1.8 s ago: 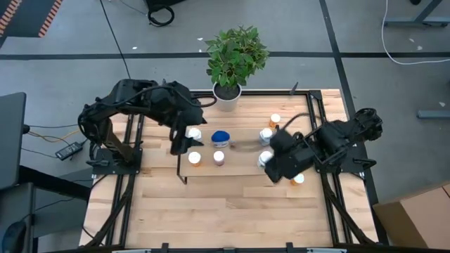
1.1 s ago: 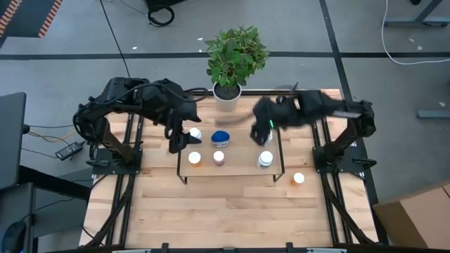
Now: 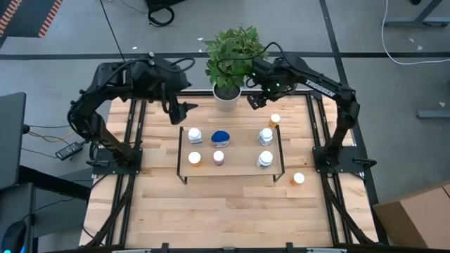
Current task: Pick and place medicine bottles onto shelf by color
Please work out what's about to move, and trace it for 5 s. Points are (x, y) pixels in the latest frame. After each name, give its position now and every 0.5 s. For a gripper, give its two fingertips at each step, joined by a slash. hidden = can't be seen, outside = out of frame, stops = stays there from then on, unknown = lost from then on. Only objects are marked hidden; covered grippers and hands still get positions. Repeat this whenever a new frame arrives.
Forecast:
robot's right gripper: (259, 106)/(269, 101) (272, 92)/(285, 90) (290, 108)/(301, 105) (280, 119)/(290, 119) (278, 116)/(289, 117) (269, 116)/(280, 117) (270, 117)/(280, 118) (269, 118)/(280, 118) (270, 118)/(280, 118) (271, 117)/(279, 118) (273, 123)/(282, 123)

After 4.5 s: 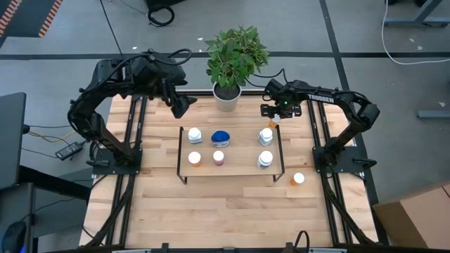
orange pill bottle with white cap: (274, 121) (278, 122) (286, 119) (287, 100) (271, 102) (245, 117) (243, 125) (242, 130) (243, 131) (243, 131) (245, 136)
robot's right gripper: (271, 117)/(279, 118) (273, 123)/(282, 123) (282, 117)/(292, 117) (286, 98)/(295, 98) (270, 102)/(278, 99) (247, 119)/(253, 112) (244, 125)/(252, 120) (242, 130)/(251, 125) (243, 132)/(252, 128) (244, 131)/(252, 126) (242, 135)/(251, 130)

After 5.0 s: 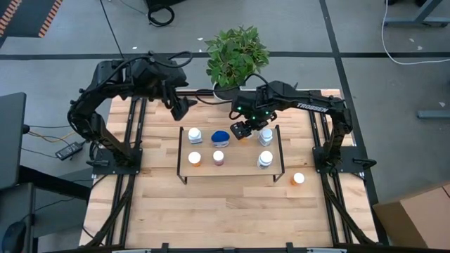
robot's left gripper: (188, 85)/(197, 102) (189, 86)/(197, 104) (189, 86)/(197, 103) (189, 86)/(197, 103) (189, 86)/(197, 103) (189, 87)/(197, 104) (187, 88)/(195, 106) (184, 90)/(192, 107) (184, 93)/(192, 110) (200, 108)/(209, 123) (212, 111)/(220, 129)
robot's right gripper: (242, 135)/(251, 130) (242, 136)/(251, 132) (240, 138)/(249, 134) (241, 139)/(249, 134) (241, 139)/(249, 135) (240, 140)/(250, 134) (239, 134)/(249, 128) (248, 140)/(257, 131) (261, 137)/(270, 128) (277, 120)/(284, 107) (283, 127)/(291, 117)

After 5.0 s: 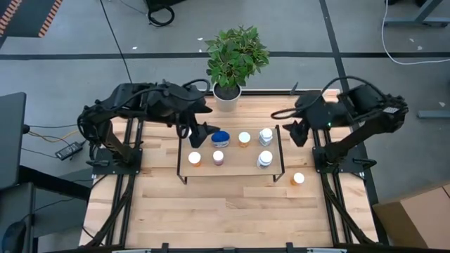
robot's left gripper: (212, 111)/(220, 129) (212, 108)/(218, 127) (198, 104)/(203, 124) (194, 102)/(198, 122) (197, 98)/(201, 118) (197, 99)/(202, 117) (196, 99)/(201, 118) (197, 99)/(202, 118) (200, 100)/(205, 120) stops
robot's right gripper: (283, 127)/(291, 117) (292, 158)/(301, 150) (300, 178)/(311, 171) (303, 183)/(312, 175) (303, 186)/(313, 180) (301, 187)/(312, 183) (298, 183)/(308, 176) (301, 181)/(307, 170) (297, 184)/(301, 170) stops

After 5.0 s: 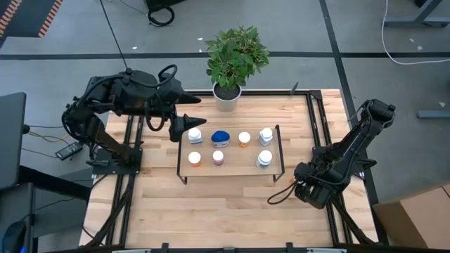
orange pill bottle with white cap: (297, 179) (297, 179) (297, 179) (297, 180) (298, 190) (308, 186) (292, 181) (269, 176) (255, 174) hidden hidden
robot's right gripper: (295, 184)/(301, 172) (295, 184)/(301, 174) (295, 183)/(302, 173) (296, 183)/(302, 174) (297, 194)/(302, 186) (308, 191)/(314, 183) (297, 188)/(303, 179) (271, 184)/(276, 173) (246, 173)/(250, 161) (239, 165)/(243, 153) (241, 166)/(245, 154)

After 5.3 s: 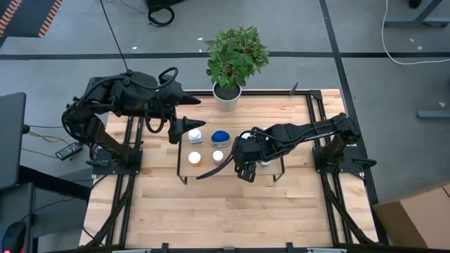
robot's left gripper: (201, 102)/(206, 123) (201, 103)/(206, 123) (201, 103)/(206, 123) (201, 104)/(205, 124) (198, 107)/(202, 127) (202, 101)/(207, 121) (205, 101)/(207, 113) (183, 101)/(183, 101) (160, 101)/(160, 101) (134, 108)/(134, 108) (137, 111)/(137, 111)
robot's right gripper: (240, 163)/(244, 151) (238, 164)/(242, 152) (240, 166)/(244, 155) (240, 166)/(245, 154) (240, 167)/(245, 154) (243, 164)/(249, 152) (244, 135)/(251, 126) (257, 119)/(258, 117) (273, 101)/(273, 100) (280, 106)/(280, 106) (287, 106)/(287, 106)

